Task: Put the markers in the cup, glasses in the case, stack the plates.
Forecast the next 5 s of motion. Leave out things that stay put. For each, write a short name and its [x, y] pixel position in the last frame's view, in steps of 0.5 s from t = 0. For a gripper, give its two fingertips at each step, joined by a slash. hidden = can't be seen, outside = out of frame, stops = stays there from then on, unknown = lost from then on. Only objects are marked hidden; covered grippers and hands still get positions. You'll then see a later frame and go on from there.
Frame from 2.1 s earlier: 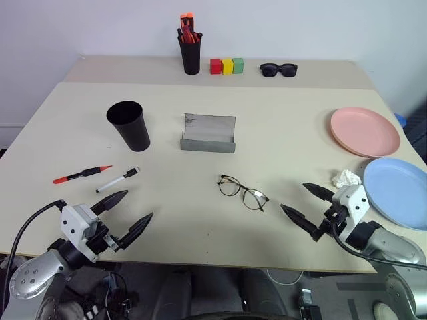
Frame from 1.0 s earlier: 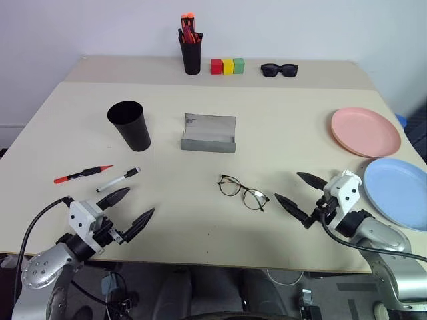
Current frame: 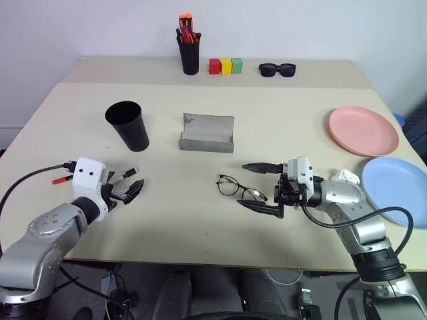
white marker with black cap: [118, 180] [118, 180] [118, 180] [121, 182] [126, 187] [137, 140] [78, 92] [86, 81] [103, 90] hidden [125, 127]
red and black marker: [82, 175] [82, 175] hidden hidden hidden hidden [75, 177] stops
blue plate: [402, 193] [402, 193] [402, 193] [402, 193] [402, 193] [397, 189] stops
left gripper: [114, 171]/[144, 179] [113, 173]/[141, 184] [112, 169]/[137, 181] [122, 172]/[139, 181] [135, 177]/[138, 180] [139, 123]/[143, 125] [69, 81]/[75, 81] [79, 69]/[85, 67] [95, 77]/[102, 76] [102, 84]/[117, 85] [72, 75]/[98, 72]
right gripper: [242, 167]/[236, 201] [236, 158]/[230, 193] [233, 156]/[226, 190] [233, 154]/[226, 188] [234, 153]/[225, 186] [234, 152]/[224, 185] [231, 127]/[218, 155] stops

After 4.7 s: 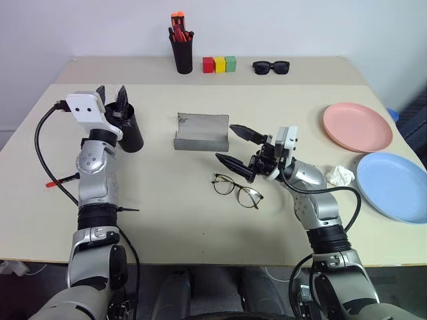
red and black marker: [75, 177] [72, 179] [71, 179] [70, 179] [67, 180] [64, 182] [127, 150] [139, 75] [112, 52] [89, 72] [94, 85]
blue plate: [397, 189] [394, 186] [393, 185] [392, 184] stops
left gripper: [103, 85]/[123, 85] [51, 69]/[81, 63] [59, 112]/[78, 118] [67, 155]/[75, 172] [75, 163]/[81, 183] [76, 173]/[79, 182] [132, 140]/[134, 144] [134, 65]/[138, 68] [105, 40]/[110, 43] [85, 62]/[91, 64] [89, 75]/[95, 77]
right gripper: [229, 125]/[216, 153] [232, 125]/[218, 153] [227, 139]/[216, 169] [221, 153]/[213, 185] [221, 151]/[213, 184] [223, 151]/[214, 182] [227, 158]/[222, 191] [228, 143]/[221, 174] [227, 132]/[220, 162] [231, 115]/[222, 144] [231, 113]/[222, 143]

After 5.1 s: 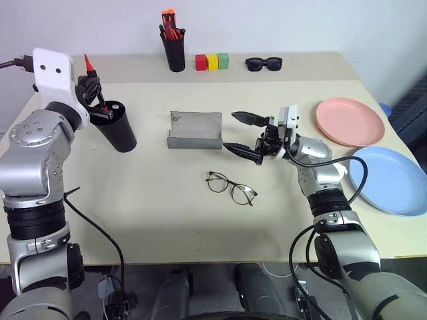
red and black marker: [97, 87] [104, 103] [106, 110] [105, 113] hidden [119, 133] hidden hidden hidden hidden hidden
gray glasses case: [195, 131] [195, 131] [195, 131] [195, 131] [195, 131] [195, 131] [199, 130] [199, 130] [197, 123] [206, 140] [199, 161]
left gripper: [91, 77]/[97, 79] [98, 92]/[104, 94] [99, 99]/[106, 100] [97, 102]/[103, 103] [87, 101]/[115, 104] [118, 51]/[148, 54] [157, 84]/[174, 102] [183, 126]/[187, 147] [183, 133]/[186, 140] [191, 147]/[194, 151] [183, 170]/[185, 175]
right gripper: [231, 114]/[222, 143] [231, 114]/[223, 143] [232, 114]/[223, 144] [232, 116]/[223, 145] [232, 117]/[223, 146] [243, 124]/[231, 151] [260, 134]/[244, 158] [264, 142]/[246, 164] [265, 141]/[246, 163] [270, 142]/[251, 164] [278, 144]/[258, 166]

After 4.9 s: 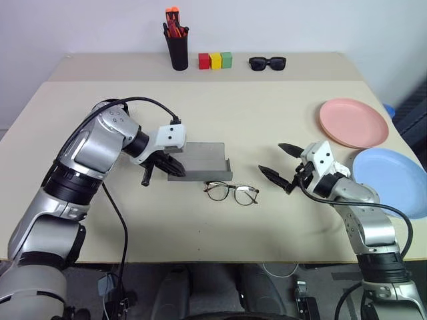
gray glasses case: [198, 162] [200, 158] [202, 154] [204, 151] stops
left gripper: [182, 171]/[185, 176] [185, 168]/[187, 173] [187, 165]/[189, 170] [189, 163]/[191, 168] [193, 162]/[193, 178] [196, 143]/[196, 163] [186, 166]/[191, 188] [167, 184]/[177, 203] [160, 192]/[172, 209] stops
right gripper: [278, 144]/[258, 166] [278, 145]/[258, 167] [278, 146]/[259, 168] [279, 147]/[259, 169] [281, 153]/[262, 176] [258, 166]/[253, 195] [247, 179]/[248, 208] [238, 182]/[243, 210] [235, 189]/[238, 203] [232, 193]/[234, 198] [230, 194]/[232, 198]

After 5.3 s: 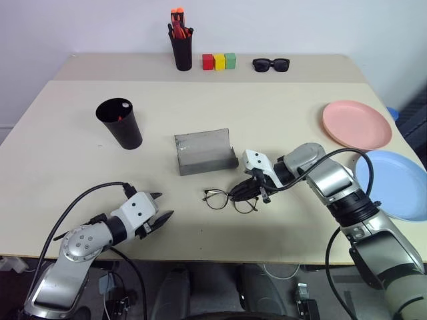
thin-framed eyeglasses: [230, 201] [228, 199] [212, 165] [195, 137] [195, 150] [198, 153] [201, 156] [203, 158] stops
left gripper: [162, 193]/[174, 211] [163, 193]/[174, 211] [164, 193]/[175, 210] [157, 187]/[170, 203] [121, 165]/[140, 177] [126, 167]/[143, 180] [130, 168]/[146, 183] [133, 161]/[148, 177] [141, 132]/[156, 146] [151, 106]/[166, 120] [170, 109]/[179, 119]
right gripper: [228, 195]/[230, 199] [226, 193]/[228, 197] [211, 162]/[213, 166] [195, 138]/[197, 142] [195, 151]/[197, 155] [197, 149]/[200, 161] [199, 148]/[203, 168] [202, 146]/[206, 173] [231, 136]/[224, 162] [257, 130]/[240, 154] [256, 139]/[238, 162]

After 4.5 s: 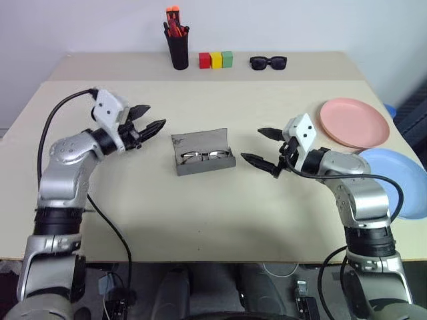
gray glasses case: [202, 152] [203, 152] [205, 152] [205, 157] [204, 166] [203, 174] stops
blue plate: [392, 183] [394, 184] [395, 185] [395, 185] [395, 185] [395, 185] [395, 185] [395, 185] [395, 185] [399, 182] [420, 165]
left gripper: [151, 106]/[166, 120] [170, 109]/[179, 119] [188, 112]/[192, 118] [198, 127]/[201, 131] [202, 142]/[205, 146] [206, 158]/[209, 162] [223, 146]/[228, 158] [248, 128]/[256, 154] [258, 151]/[261, 187] [250, 163]/[252, 198] [250, 163]/[252, 197]
right gripper: [257, 130]/[240, 154] [256, 139]/[238, 162] [255, 148]/[236, 169] [264, 153]/[244, 173] [278, 156]/[257, 176] [292, 159]/[271, 178] [331, 156]/[305, 172] [380, 159]/[347, 169] [384, 186]/[354, 193] [374, 184]/[352, 190] [390, 167]/[383, 173]

